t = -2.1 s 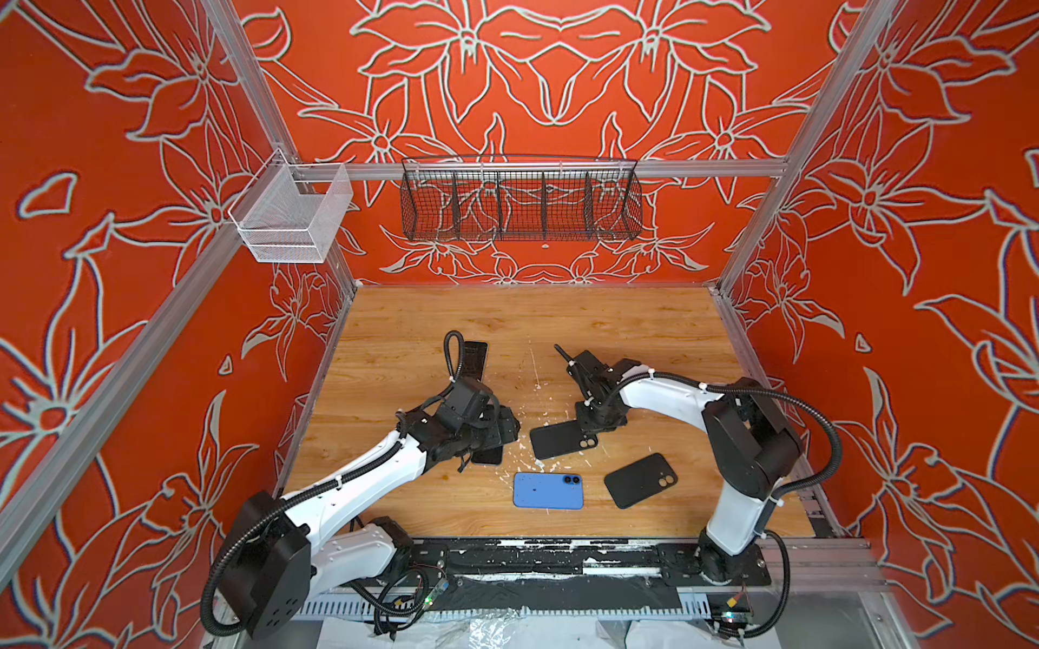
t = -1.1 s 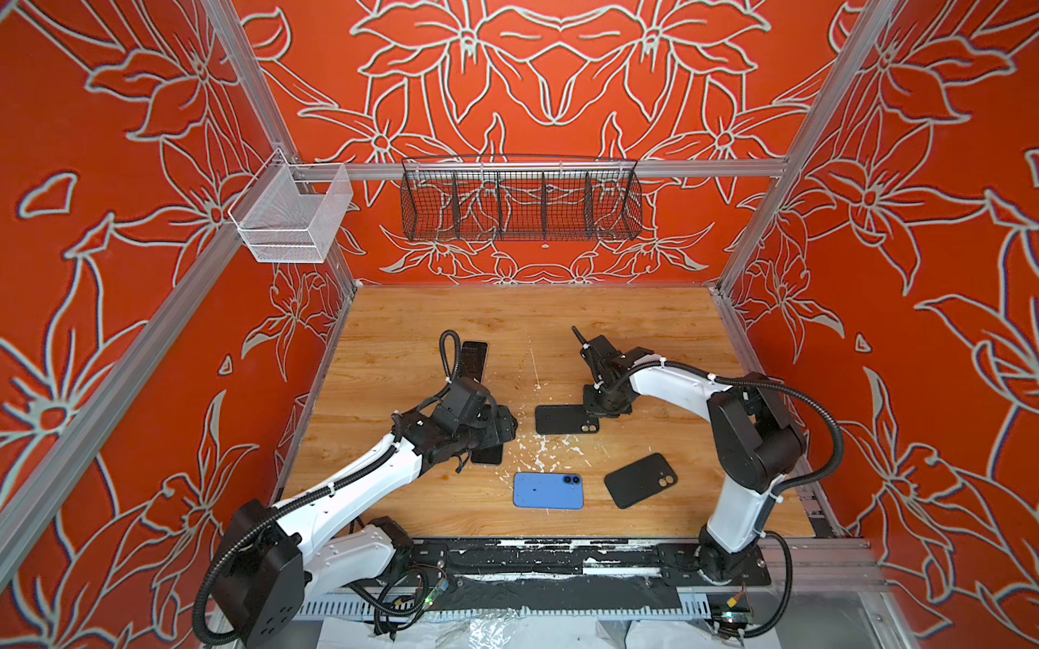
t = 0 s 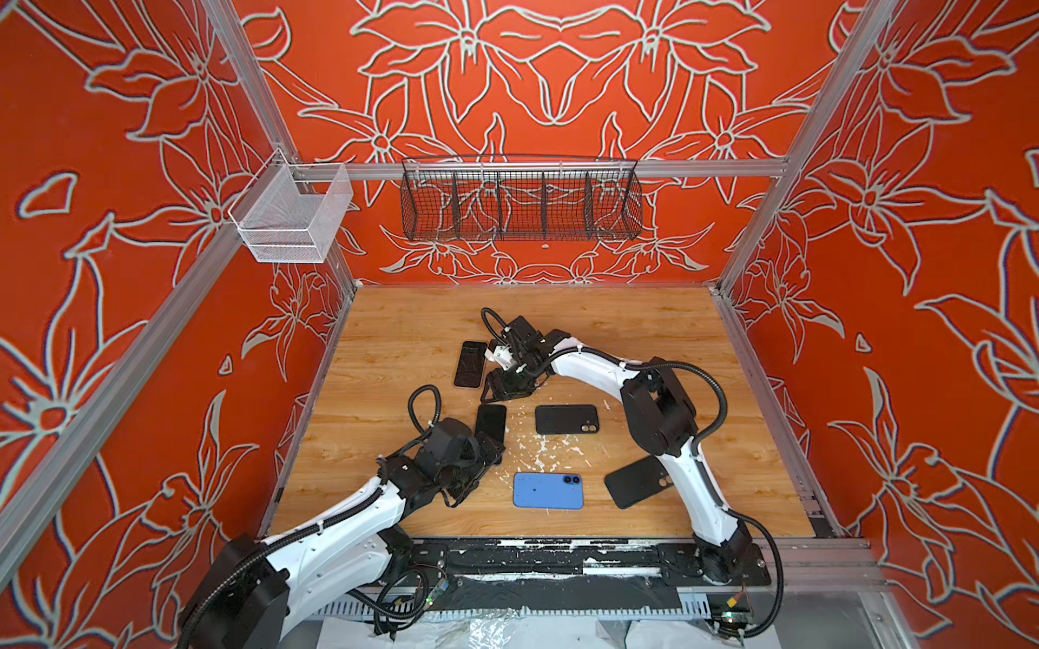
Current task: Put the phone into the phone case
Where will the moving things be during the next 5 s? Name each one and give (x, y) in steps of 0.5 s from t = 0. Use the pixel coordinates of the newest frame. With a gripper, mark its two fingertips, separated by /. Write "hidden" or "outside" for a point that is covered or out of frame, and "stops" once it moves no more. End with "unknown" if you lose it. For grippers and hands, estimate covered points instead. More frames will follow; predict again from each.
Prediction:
left gripper: (487, 466)/(497, 448) (482, 460)/(493, 440) (479, 455)/(490, 433) (479, 459)/(491, 436) (489, 474)/(493, 451) (482, 453)/(481, 431) (478, 442)/(472, 424) (477, 438)/(471, 421) stops
right gripper: (484, 391)/(490, 401) (483, 394)/(490, 403) (493, 400)/(503, 406) (498, 406)/(510, 412) (499, 405)/(510, 412) (502, 404)/(513, 413) (502, 406)/(513, 418) (501, 407)/(514, 423) (499, 397)/(511, 409) (501, 387)/(512, 395) (507, 393)/(518, 403)

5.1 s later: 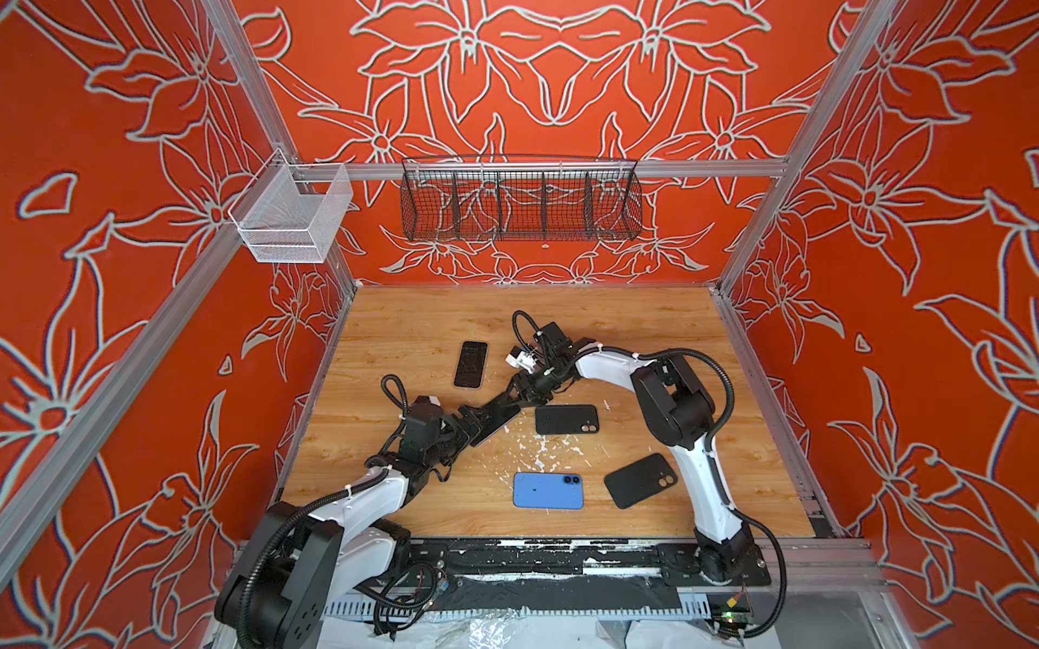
black phone: (492, 419) (493, 419) (493, 418) (502, 416) (538, 414) (566, 412) stops
left gripper: (479, 432)/(469, 412) (480, 430)/(469, 410) (479, 430)/(469, 411) (484, 430)/(472, 412) (509, 425)/(496, 406) (531, 419)/(516, 401) (541, 410)/(526, 392) (550, 400)/(535, 383) stops
right gripper: (508, 394)/(519, 406) (508, 398)/(519, 410) (508, 396)/(519, 407) (521, 398)/(532, 407) (562, 398)/(569, 408) (592, 397)/(597, 408) (586, 396)/(592, 407) (583, 396)/(589, 408) stops

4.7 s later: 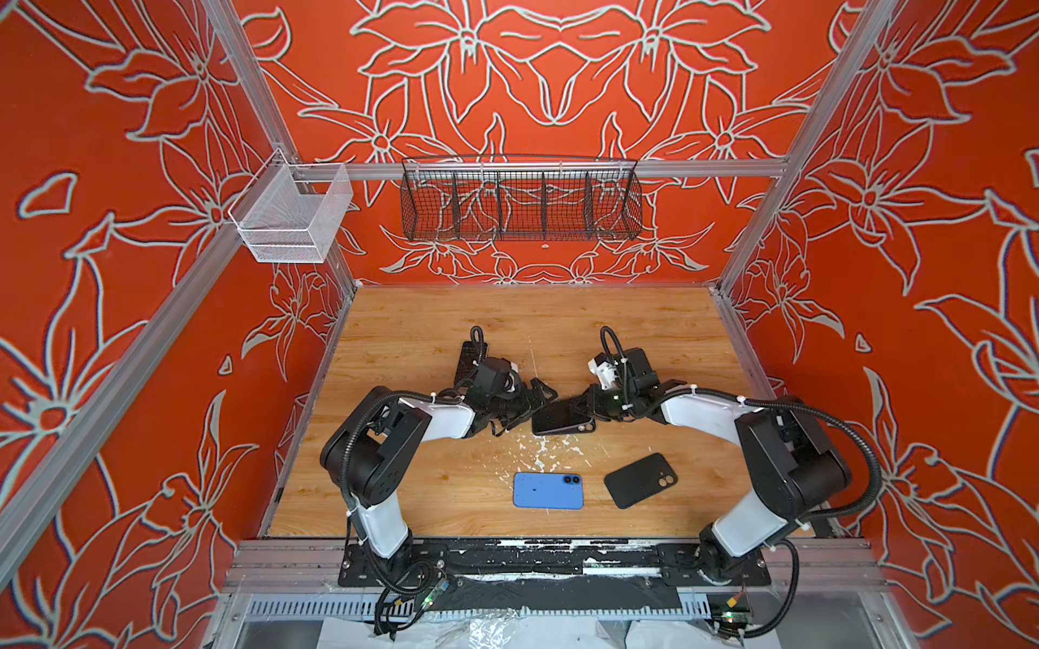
left gripper: (555, 398)/(537, 380) (555, 396)/(537, 380) (556, 396)/(538, 380) (557, 396)/(539, 380) (557, 396)/(539, 380) (548, 400)/(532, 385) (536, 402)/(520, 387) (535, 399)/(518, 385) (551, 397)/(533, 380) (568, 407)/(552, 388) (573, 407)/(558, 387)
right gripper: (583, 401)/(589, 412) (580, 404)/(588, 415) (585, 408)/(592, 420) (591, 411)/(597, 424) (599, 414)/(606, 427) (592, 419)/(598, 434) (571, 420)/(579, 434) (559, 415)/(568, 428) (582, 408)/(591, 423) (612, 417)/(615, 433) (603, 413)/(608, 429)

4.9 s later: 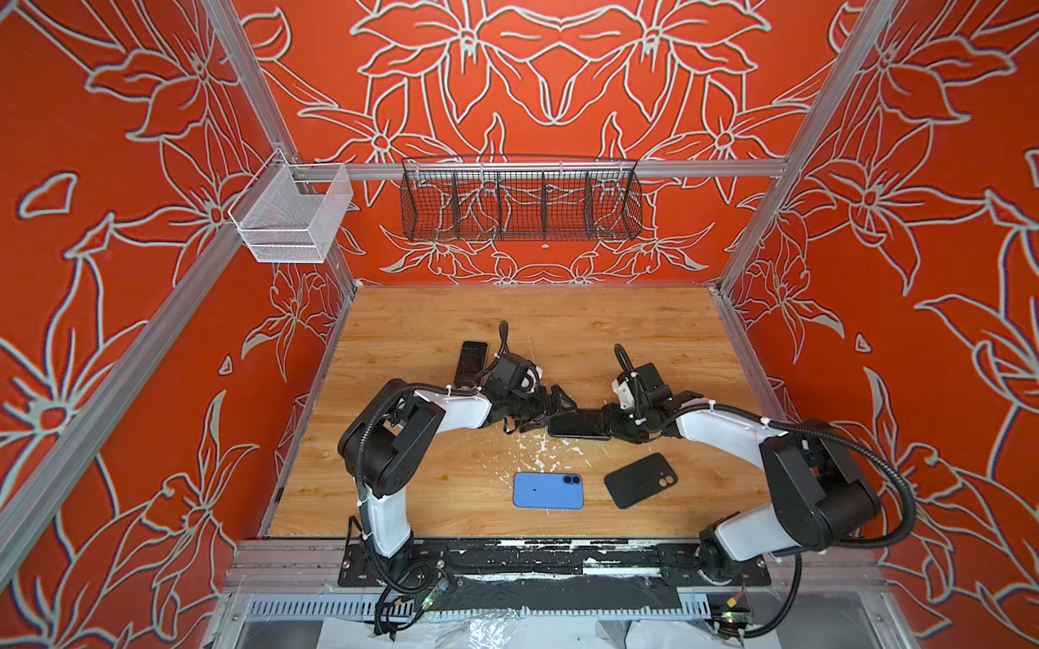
black phone: (580, 423) (577, 414) (574, 408) (574, 406) (573, 406) (568, 404) (564, 405) (559, 406) (562, 403) (567, 399) (571, 396)
black phone case: (580, 423) (577, 414) (574, 408) (574, 406) (573, 406) (568, 404) (564, 405) (559, 406) (562, 403) (567, 399) (571, 396)
left gripper: (575, 407)/(558, 388) (568, 405)/(554, 385) (559, 404)/(547, 386) (558, 401)/(545, 384) stops
right gripper: (604, 415)/(609, 432) (600, 405)/(605, 419) (597, 400)/(601, 413) (596, 398)/(599, 412) (597, 396)/(600, 410) (592, 396)/(597, 408) (588, 397)/(593, 409) (588, 399)/(591, 411) (590, 397)/(594, 410) (593, 394)/(597, 408) (596, 391)/(601, 406)

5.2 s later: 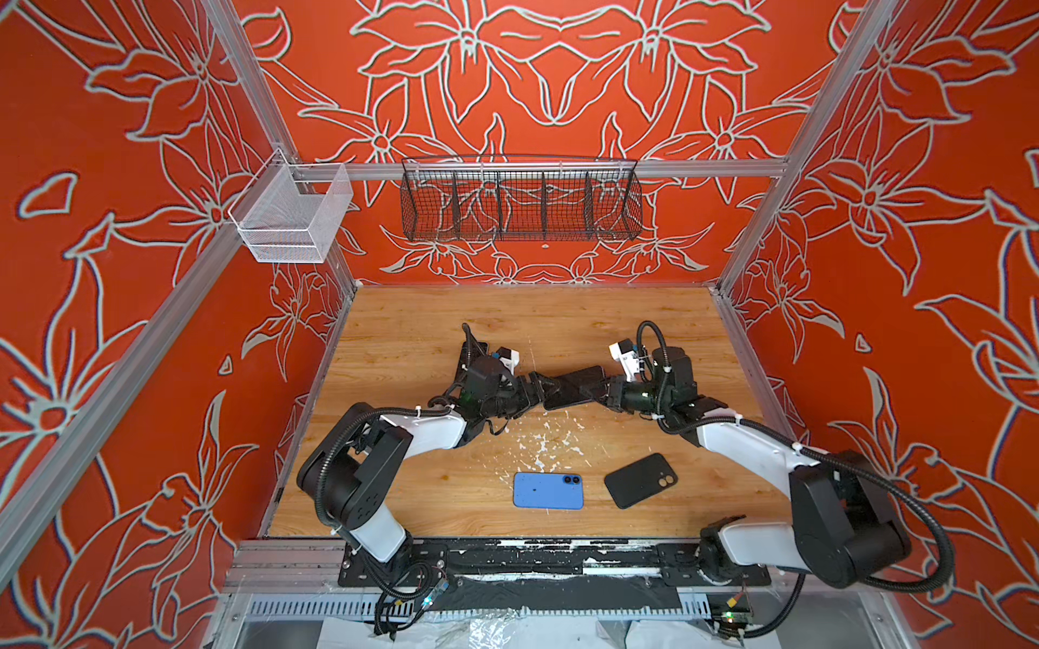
black phone: (573, 388) (574, 378) (576, 376) (577, 373) (574, 372) (571, 371) (568, 370) (565, 363) (566, 359) (561, 359) (555, 360)
black phone case: (573, 388) (574, 378) (576, 376) (577, 373) (574, 372) (571, 371) (568, 370) (565, 363) (566, 359) (561, 359) (555, 360)
left gripper: (550, 393)/(542, 378) (552, 388)/(544, 377) (555, 388)/(547, 380) (557, 386)/(549, 377) (554, 385)/(546, 377) (550, 383)/(542, 375) (545, 381)/(537, 373) (547, 374)/(539, 366) (546, 372)/(538, 364) stops
right gripper: (597, 385)/(602, 398) (592, 379)/(599, 390) (588, 373)/(597, 386) (594, 363)/(604, 379) (597, 359)/(608, 376) (595, 359)/(607, 375) (594, 359)/(606, 375) stops

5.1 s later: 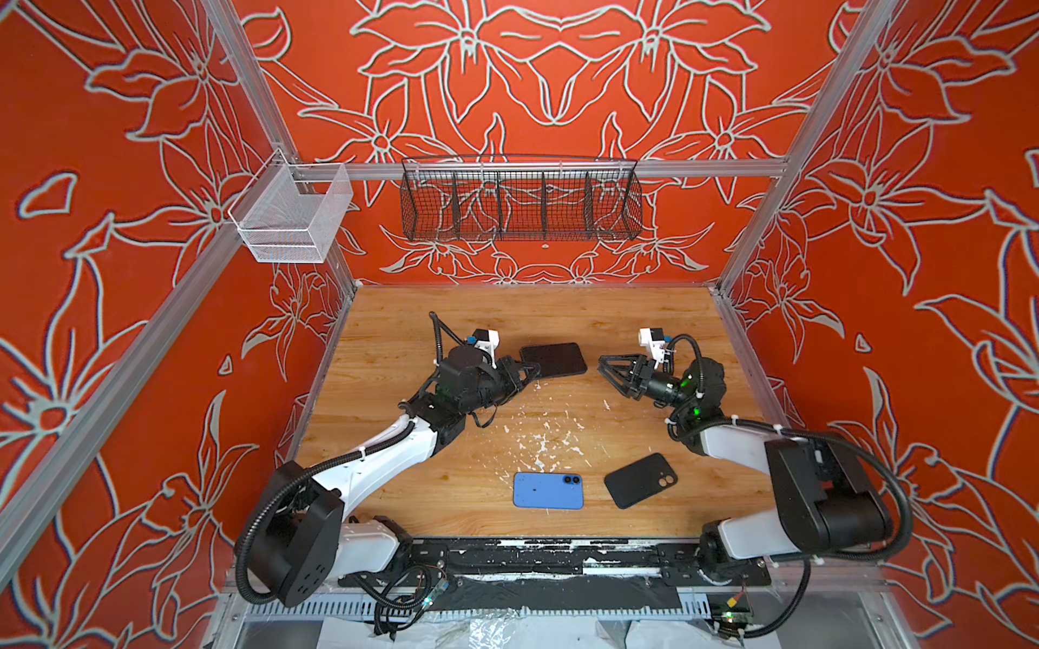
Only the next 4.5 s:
black phone: (554, 360) (560, 359) (572, 366) (582, 368) (588, 368) (588, 370) (589, 370) (590, 364) stops
black phone case: (554, 360) (560, 359) (572, 366) (582, 368) (588, 368) (588, 370) (589, 370) (590, 364) stops
left gripper: (537, 372)/(529, 362) (544, 368)/(536, 360) (553, 372)/(544, 363) (560, 372)/(552, 362) (563, 372)/(555, 362) (564, 372)/(556, 362) (567, 367)/(559, 357) (568, 361)/(560, 352) stops
right gripper: (599, 359)/(601, 368) (609, 360)/(611, 366) (611, 368)/(614, 376) (611, 362)/(617, 373) (610, 358)/(618, 372) stops

